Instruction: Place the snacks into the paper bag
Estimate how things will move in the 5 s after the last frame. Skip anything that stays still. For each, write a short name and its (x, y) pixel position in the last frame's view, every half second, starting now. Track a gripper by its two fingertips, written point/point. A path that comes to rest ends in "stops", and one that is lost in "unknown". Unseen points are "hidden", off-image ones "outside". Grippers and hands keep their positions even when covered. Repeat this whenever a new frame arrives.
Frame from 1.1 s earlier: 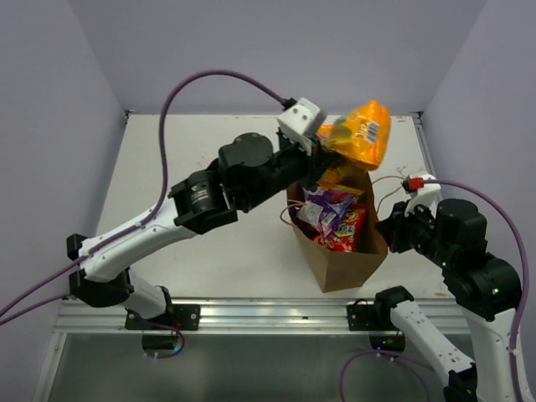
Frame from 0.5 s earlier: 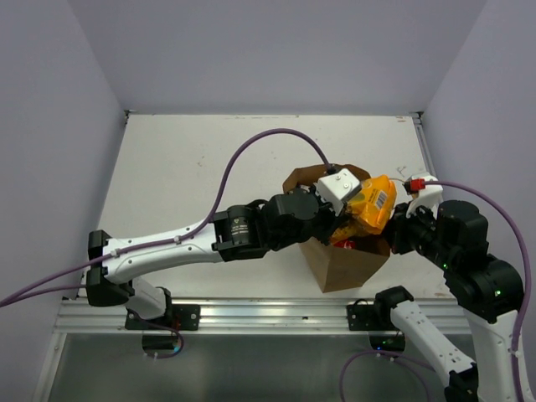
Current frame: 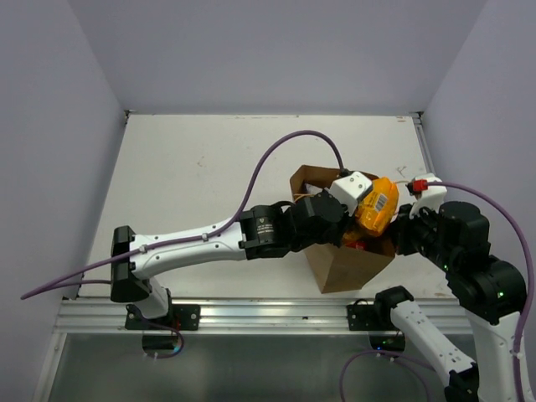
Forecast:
orange snack packet: (368, 211) (350, 219) (347, 221) (343, 222) (343, 222) (343, 223) (341, 220) (314, 195) (293, 185) (277, 181) (273, 185)
brown paper bag: (342, 228) (335, 230) (336, 230) (335, 230) (335, 230) (336, 231) (332, 229) (307, 217) (288, 210) (271, 206) (266, 201)
purple and white snack packet: (317, 199) (305, 208) (304, 208) (302, 212) (303, 212) (304, 213) (302, 212) (278, 199) (262, 189) (247, 182) (244, 176)
robot's left gripper: (352, 221)/(352, 221) (331, 230)/(331, 231) (321, 210)/(349, 232) (256, 186)/(290, 196) (268, 215)/(302, 225) (274, 213)/(296, 218) (289, 207)/(289, 207) (277, 192)/(277, 192) (254, 175)/(254, 175) (239, 165)/(239, 165) (237, 164)/(237, 164)
robot's right gripper: (385, 226)/(385, 226) (385, 227)/(385, 227) (385, 227)/(385, 227) (385, 227)/(385, 227) (385, 227)/(385, 227) (385, 228)/(385, 228) (377, 224)/(377, 224) (352, 188)/(352, 188) (317, 172)/(317, 172) (304, 178)/(304, 178) (300, 187)/(300, 187)

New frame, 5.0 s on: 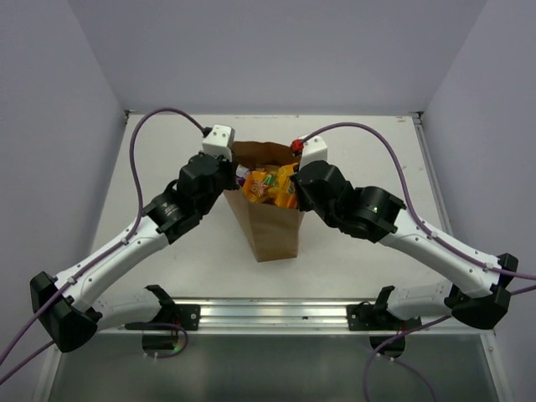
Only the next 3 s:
orange snack packet: (272, 186) (272, 185) (265, 188) (269, 187) (265, 189) (261, 192) (261, 192)
brown paper bag: (265, 200) (263, 195) (259, 199) (262, 197) (256, 198) (250, 199) (250, 199)
purple and white snack packet: (244, 176) (245, 166) (239, 176) (242, 173) (234, 176) (225, 179) (225, 179)
robot's left gripper: (237, 161)/(237, 161) (238, 151)/(238, 151) (237, 166)/(237, 166) (238, 159)/(238, 159) (216, 142)/(249, 153) (78, 136)/(113, 129) (142, 178)/(176, 165)
robot's right gripper: (299, 186)/(299, 186) (301, 188)/(301, 188) (294, 186)/(294, 186) (304, 186)/(304, 186) (301, 182)/(325, 173) (364, 166)/(395, 163) (370, 198)/(404, 199)

